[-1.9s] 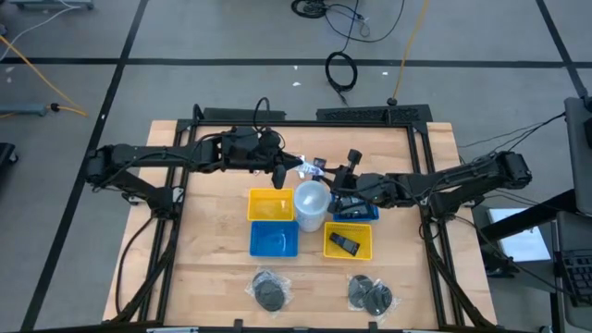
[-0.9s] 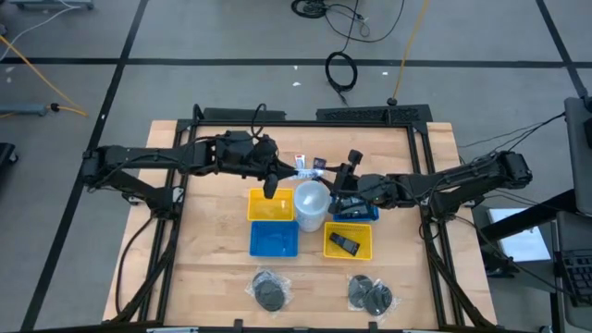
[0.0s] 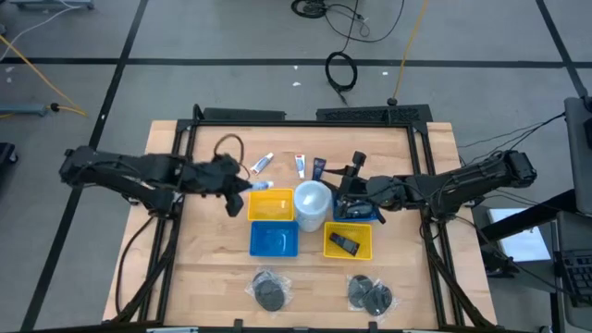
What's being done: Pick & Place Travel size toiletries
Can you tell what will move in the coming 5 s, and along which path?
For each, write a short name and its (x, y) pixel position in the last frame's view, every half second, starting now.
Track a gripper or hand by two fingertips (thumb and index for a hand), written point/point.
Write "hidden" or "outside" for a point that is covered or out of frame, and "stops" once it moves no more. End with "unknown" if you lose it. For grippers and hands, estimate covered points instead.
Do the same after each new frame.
white and blue toothpaste tube: (259, 186) (265, 201) (265, 198) (257, 210) stops
white toothpaste tube: (262, 164) (262, 164) (262, 164) (262, 164) (262, 164) (262, 164) (262, 164) (262, 164) (261, 163) (257, 162) (253, 177)
robot's left gripper: (252, 185)/(252, 185) (258, 200)/(258, 200) (259, 199)/(259, 199) (258, 192)/(261, 197) (254, 164)/(261, 170) (262, 152)/(267, 157) (267, 152)/(272, 157) (267, 151)/(273, 156) (268, 153)/(273, 158) (268, 157)/(269, 158) (269, 167)/(270, 168)

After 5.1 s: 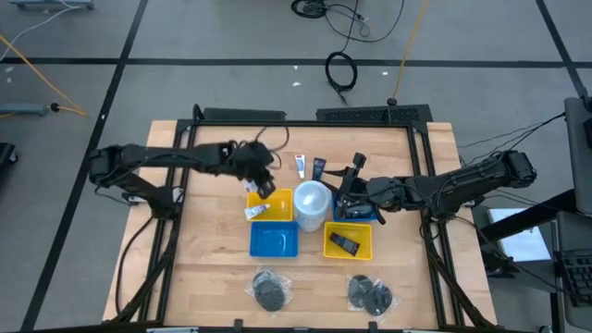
white and blue toothpaste tube: (257, 210) (257, 210) (258, 210) (262, 210) (271, 211) stops
white toothpaste tube: (252, 180) (255, 201) (257, 204) (260, 205) (267, 206) stops
hand on the left: outside outside outside outside outside outside outside outside (246, 331)/(255, 322) (264, 331)/(274, 327) (270, 330)/(281, 324)
robot's left gripper: (272, 175)/(273, 177) (279, 201)/(280, 204) (279, 201)/(280, 203) (279, 200)/(280, 203) (278, 193)/(282, 203) (269, 161)/(273, 172) (272, 155)/(275, 165) (274, 136)/(277, 144) (277, 137)/(273, 145) (291, 146)/(285, 153) (295, 147)/(289, 153)

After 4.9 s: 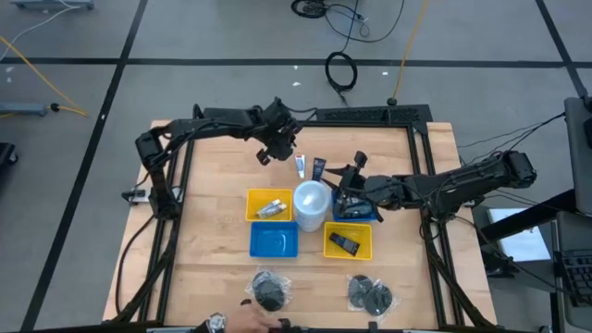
white tube with red mark: (301, 166) (301, 166) (301, 166) (301, 166) (301, 166) (301, 166) (301, 166) hidden hidden hidden (257, 194)
hand on the left: (269, 330)/(280, 324) (275, 331)/(284, 326) (281, 331)/(291, 330) (280, 331)/(289, 331) (283, 331)/(290, 329) (284, 331)/(291, 329) (282, 331)/(288, 329) (273, 331)/(279, 329) outside outside outside
robot's left gripper: (295, 147)/(289, 153) (298, 156)/(291, 161) (300, 164)/(294, 169) (303, 164)/(296, 168) (301, 173)/(293, 174) (304, 176)/(296, 178) (299, 176)/(298, 176) (300, 167)/(298, 168) (289, 147)/(288, 149) (278, 152)/(278, 154) (278, 191)/(278, 193)
robot's right gripper: (322, 177)/(325, 170) (322, 174)/(325, 167) (322, 175)/(325, 168) (323, 175)/(326, 168) (323, 175)/(326, 168) (324, 175)/(327, 168) (324, 174)/(327, 168) (324, 175)/(327, 168) (324, 168)/(328, 161) stops

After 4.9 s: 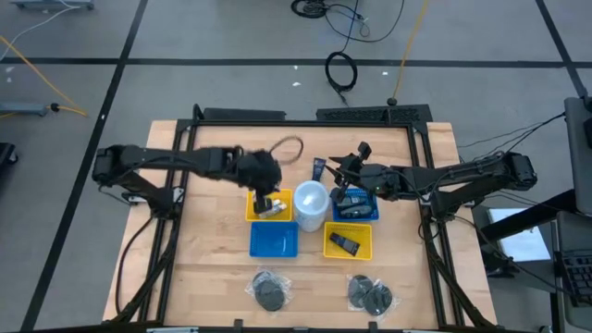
robot's left gripper: (278, 186)/(278, 188) (279, 195)/(279, 197) (279, 192)/(280, 196) (278, 188)/(280, 196) (280, 188)/(282, 195) (280, 189)/(282, 196) (280, 194)/(283, 201) stops
robot's right gripper: (325, 165)/(329, 158) (325, 165)/(329, 159) (325, 164)/(329, 158) (328, 153)/(332, 147) (336, 137)/(339, 132) (340, 135)/(343, 131) (334, 138)/(336, 135) (334, 151)/(332, 145) (325, 159)/(322, 154) (326, 170)/(322, 165) (324, 174)/(321, 169)

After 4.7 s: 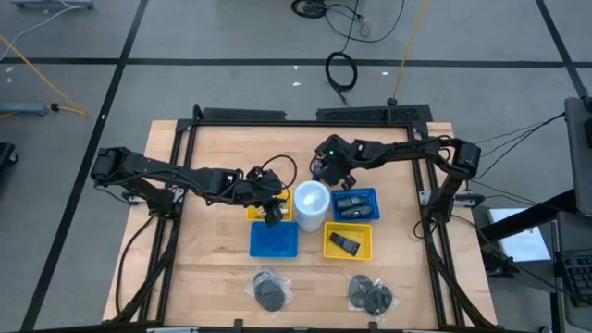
dark navy tube: (318, 169) hidden hidden hidden hidden hidden hidden hidden (357, 252) (351, 256) (348, 252)
robot's left gripper: (282, 193)/(286, 200) (282, 193)/(286, 200) (282, 193)/(286, 200) (282, 194)/(286, 200) (282, 193)/(286, 200) (283, 192)/(286, 199) (286, 192)/(290, 199) (289, 204)/(293, 211) (292, 216)/(294, 224) stops
robot's right gripper: (325, 173)/(321, 168) (324, 174)/(320, 169) (321, 175)/(317, 170) (317, 172)/(316, 172) (317, 163)/(317, 162) (333, 148)/(333, 147) (358, 166)/(358, 165) (363, 218)/(363, 217) (355, 254)/(355, 253) (352, 257)/(352, 253) (350, 252)/(349, 248)

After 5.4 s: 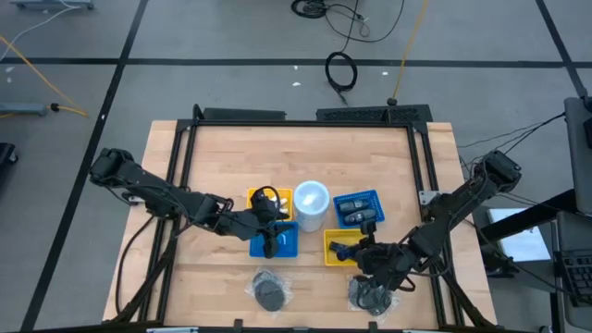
dark navy tube: (347, 253) (341, 252) (333, 247) stops
robot's right gripper: (349, 253)/(348, 249) (347, 252)/(346, 242) (347, 254)/(346, 240) (358, 279)/(354, 265) (381, 299)/(378, 287) (385, 289)/(385, 277) (381, 290)/(381, 280) (382, 284)/(382, 284) (382, 280)/(382, 280) (384, 282)/(384, 282) (383, 284)/(383, 273)

